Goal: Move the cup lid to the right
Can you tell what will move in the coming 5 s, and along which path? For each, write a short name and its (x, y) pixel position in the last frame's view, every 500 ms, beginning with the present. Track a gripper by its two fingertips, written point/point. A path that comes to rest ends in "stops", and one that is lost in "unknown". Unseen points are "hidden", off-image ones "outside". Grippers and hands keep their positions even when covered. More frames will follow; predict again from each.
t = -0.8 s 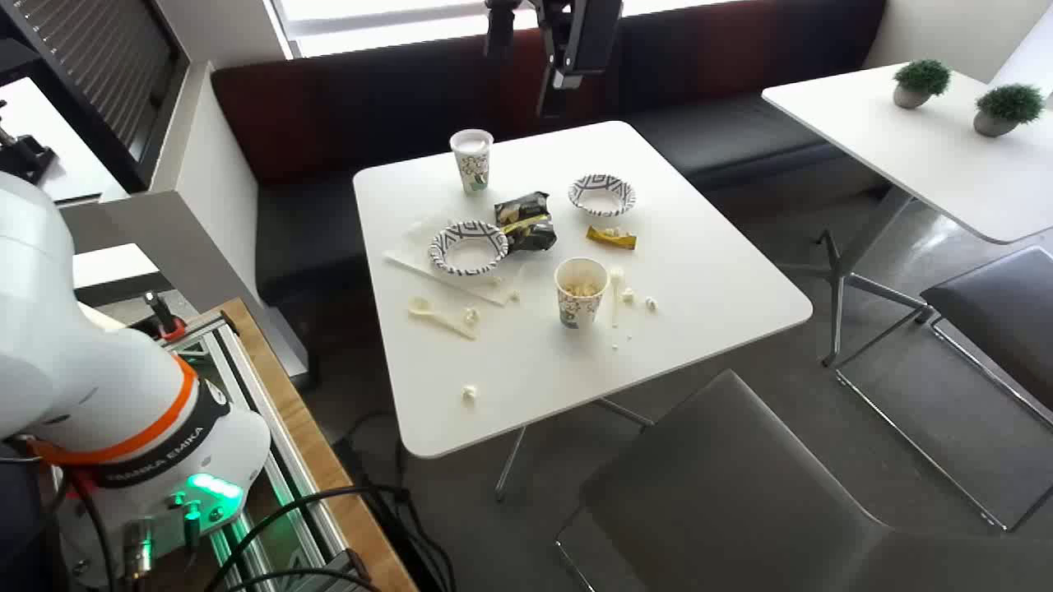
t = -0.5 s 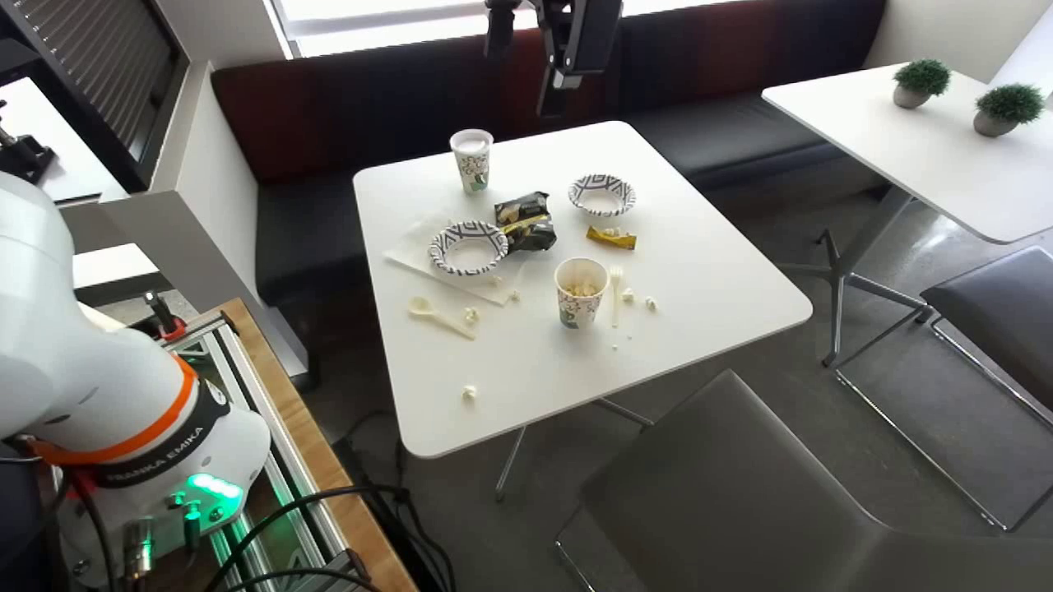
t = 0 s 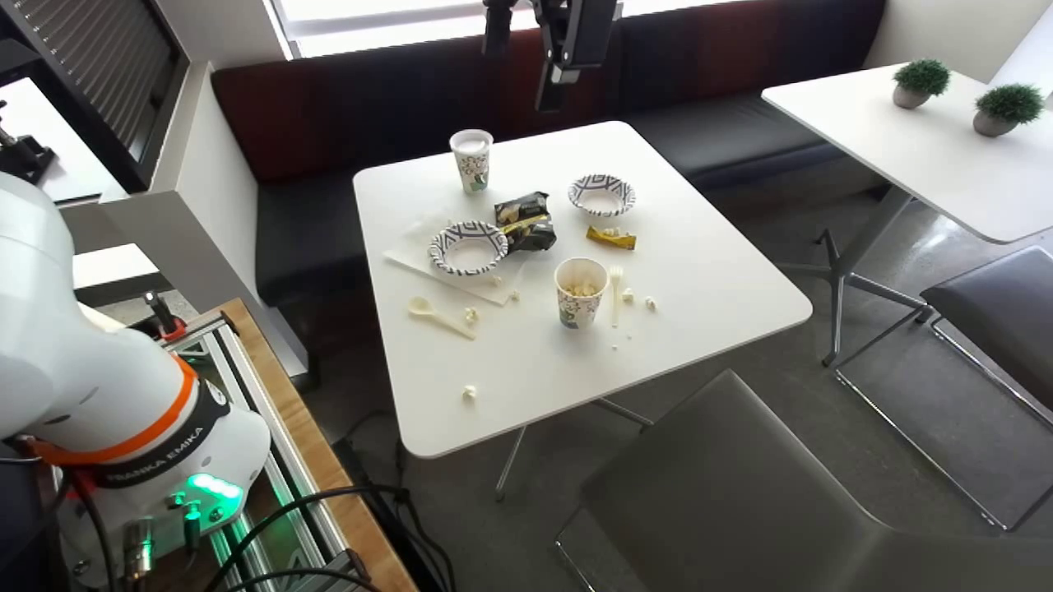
gripper: (551, 105)/(499, 57) (480, 58)/(443, 33) (452, 78)/(434, 48) (440, 123)/(425, 96) (442, 121)/(426, 94) (438, 129)/(422, 102) (454, 148)/(439, 120) (469, 161)/(456, 130) (469, 168)/(461, 143) (471, 161)/(466, 144) (469, 157)/(469, 154)

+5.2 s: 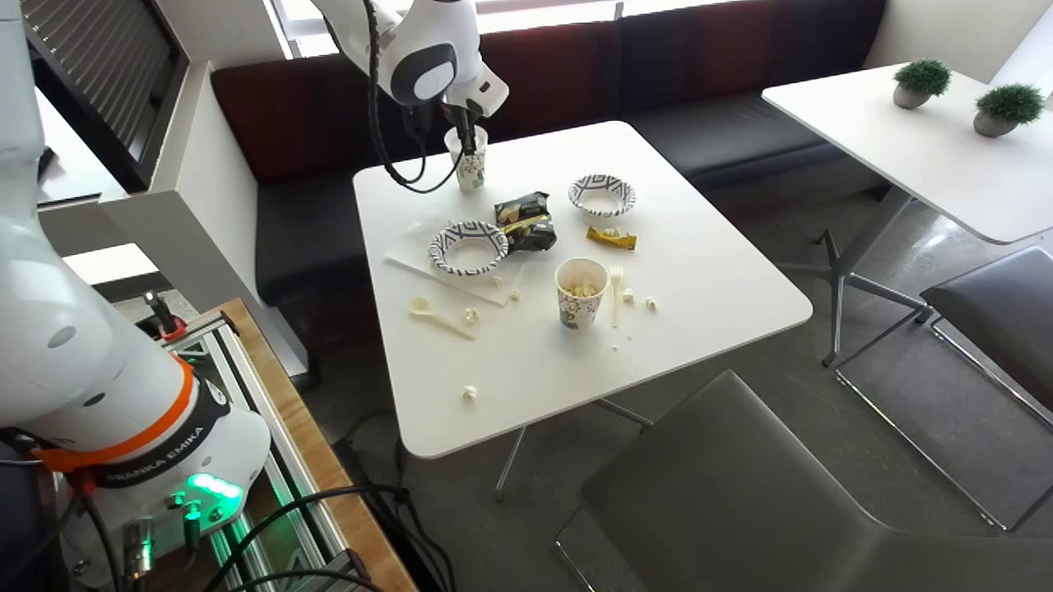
white plastic cup lid: (466, 140) (474, 123) (482, 107) (489, 128) (496, 175) (503, 222) (509, 254) (515, 285) (515, 301) (513, 313) (512, 321)
gripper: (469, 156)/(469, 155) (470, 149)/(470, 148) (474, 118)/(474, 117) (515, 142)/(515, 141) (512, 200)/(512, 199) (491, 236)/(492, 235) (501, 274)/(501, 274) (502, 303)/(502, 302) (500, 330)/(500, 330) (502, 337)/(508, 325) (468, 247)/(471, 214)

